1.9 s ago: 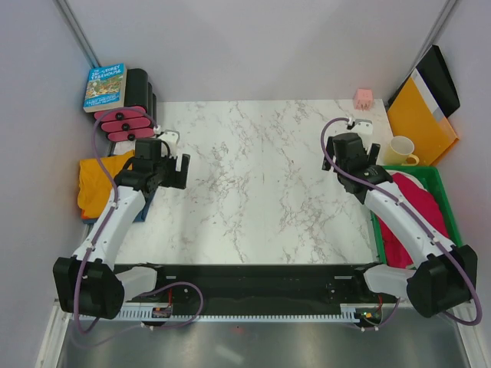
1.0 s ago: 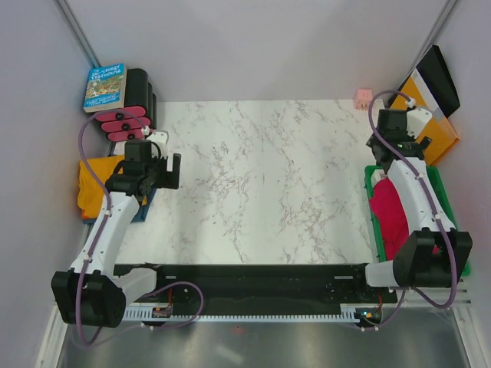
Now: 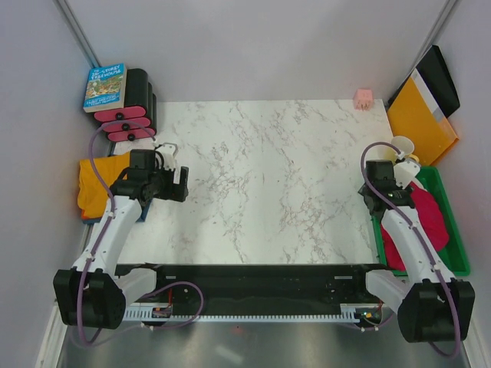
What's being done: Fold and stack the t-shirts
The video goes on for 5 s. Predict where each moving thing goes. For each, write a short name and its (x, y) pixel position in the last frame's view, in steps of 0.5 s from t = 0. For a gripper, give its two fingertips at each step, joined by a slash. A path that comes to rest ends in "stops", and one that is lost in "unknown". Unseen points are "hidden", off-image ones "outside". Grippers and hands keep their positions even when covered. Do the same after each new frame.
red t-shirt: (410, 221) (410, 221) (398, 213) (319, 197) (267, 186) (269, 185) (270, 185) (271, 185) (270, 185) (265, 184) (262, 183)
robot's left gripper: (162, 187)/(186, 192) (163, 189)/(187, 193) (163, 190)/(187, 194) (162, 175)/(186, 180) (162, 177)/(186, 182) (186, 188)/(207, 196) (213, 201)/(230, 211) (220, 211)/(229, 217) (219, 206)/(219, 206) (209, 199)/(209, 199) (206, 198)/(206, 198)
robot's right gripper: (372, 192)/(389, 204) (375, 200)/(383, 206) (373, 165)/(373, 165) (278, 135)/(278, 135) (247, 171)/(247, 171) (252, 159)/(271, 158) (280, 174)/(300, 175) (284, 178)/(304, 179) (318, 195)/(341, 202) (298, 202)/(319, 206) (296, 208)/(304, 210)

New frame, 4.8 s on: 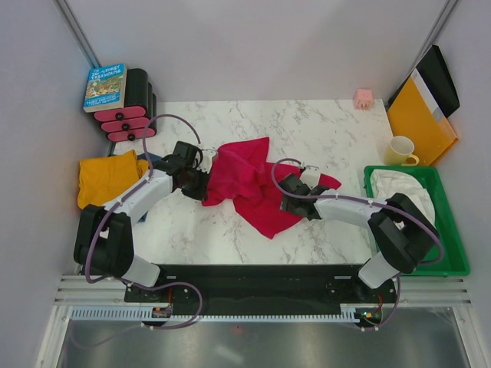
red t-shirt: (262, 184) (262, 182) (256, 175) (243, 144) (243, 128) (248, 173) (239, 186) stops
robot's left gripper: (206, 198)/(206, 198) (201, 195)/(201, 195) (154, 157)/(154, 157) (150, 156)/(150, 156) (121, 96)/(121, 96) (139, 137)/(139, 137) (141, 145)/(165, 142) (138, 156)/(164, 155) (142, 170)/(167, 169) (141, 174)/(166, 173) (141, 175)/(166, 174)
robot's right gripper: (288, 206)/(308, 210) (305, 209)/(305, 209) (346, 134)/(346, 134) (342, 145)/(342, 145) (375, 88)/(375, 88) (367, 132)/(367, 132) (335, 144)/(355, 150) (332, 179)/(341, 182) (325, 199)/(335, 203) (319, 205)/(331, 210) (323, 206)/(324, 207)

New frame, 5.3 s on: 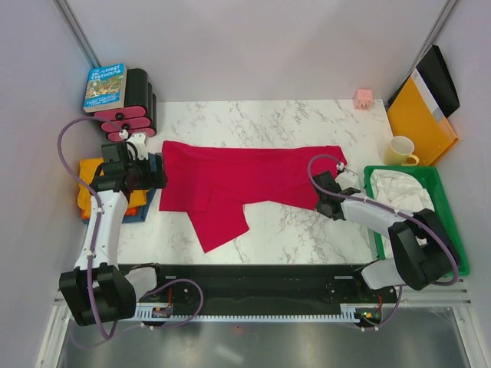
red t-shirt: (239, 184) (244, 187) (244, 187) (244, 187) (244, 187) (244, 187) (245, 188) (240, 192) (257, 174) (238, 187) (235, 194)
robot's left gripper: (141, 180)/(166, 179) (149, 200)/(170, 200) (156, 204)/(171, 203) (162, 203)/(165, 203) (161, 204)/(169, 204) (161, 205)/(166, 206) (165, 208)/(165, 208) (148, 152)/(148, 152) (107, 121)/(107, 121) (31, 140)/(31, 140) (62, 114)/(62, 114)
robot's right gripper: (325, 209)/(325, 209) (329, 212)/(329, 212) (329, 212)/(329, 212) (329, 213)/(329, 213) (329, 212)/(329, 212) (329, 212)/(329, 212) (330, 211)/(330, 211) (355, 160)/(355, 160) (408, 110)/(408, 110) (444, 100)/(444, 100) (413, 103)/(413, 103)

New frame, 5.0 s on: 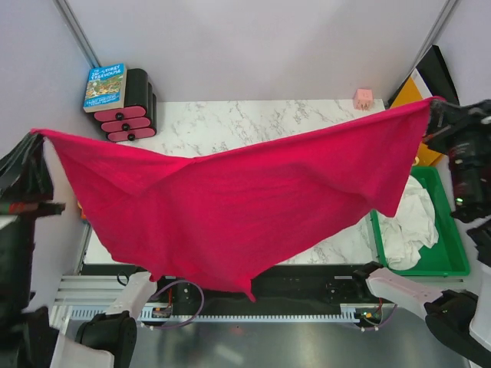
red t-shirt: (236, 198) (229, 148) (222, 97) (243, 121) (238, 173) (248, 210) (250, 203) (249, 186) (249, 178) (238, 117) (225, 102)
robot's left gripper: (39, 123)/(39, 123) (148, 115)/(148, 115) (119, 28)/(119, 28) (112, 99)/(112, 99) (47, 93)/(47, 93) (138, 111)/(138, 111) (164, 124)/(164, 124) (177, 90)/(177, 90) (181, 87)/(181, 87) (162, 45)/(162, 45) outside
robot's right gripper: (434, 98)/(434, 98) (354, 123)/(354, 123) (356, 61)/(356, 61) (376, 106)/(376, 106) (423, 85)/(423, 85) (350, 129)/(350, 129) (330, 137)/(330, 137) (334, 132)/(334, 132) (333, 119)/(333, 119) (337, 70)/(337, 70) (475, 54)/(475, 54)

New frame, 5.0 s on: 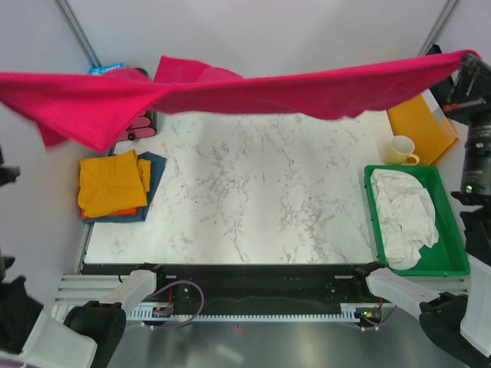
red t-shirt: (222, 94) (249, 195) (260, 204) (253, 184) (248, 173) (248, 172) (247, 173) (246, 180) (245, 183) stops
robot's left gripper: outside (78, 71)/(78, 71) (174, 126)/(174, 126) (175, 91)/(175, 91) (185, 88)/(185, 88) (184, 90)/(184, 90) (171, 94)/(171, 94) (176, 125)/(176, 125) (171, 130)/(171, 130) (165, 118)/(165, 118) (169, 129)/(169, 129)
robot's right gripper: (469, 51)/(469, 51) (408, 74)/(408, 74) (344, 132)/(344, 132) (335, 126)/(335, 126) (339, 127)/(339, 127) (338, 118)/(338, 118) (342, 123)/(342, 123) (342, 144)/(342, 144) (339, 155)/(339, 155) (328, 156)/(328, 156) (331, 171)/(331, 171)

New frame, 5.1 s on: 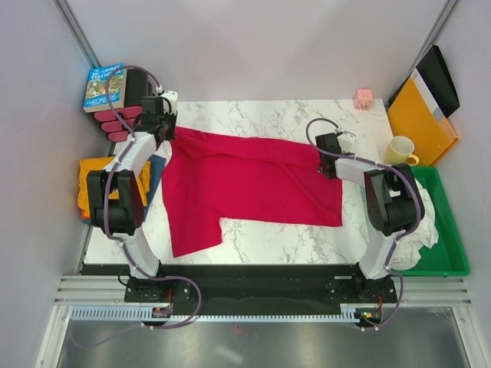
red t-shirt: (245, 185) (245, 185) (245, 185) (246, 183) (250, 182) (254, 180) stops
robot's left gripper: (170, 132)/(170, 132) (164, 120)/(186, 124) (181, 120)/(196, 123) (185, 131)/(200, 134) (186, 137)/(200, 140) (183, 134)/(201, 136) (183, 134)/(198, 136) (171, 133)/(189, 135) (195, 155)/(210, 160) (196, 161)/(210, 165) (199, 161)/(208, 164)
robot's right gripper: (331, 171)/(331, 171) (317, 130)/(337, 139) (316, 143)/(316, 143) (323, 148)/(323, 148) (327, 138)/(327, 138) (306, 131)/(323, 137) (232, 166)/(235, 166) (207, 166)/(215, 165) (241, 162)/(248, 162) (258, 154)/(266, 154) (261, 159)/(269, 159)

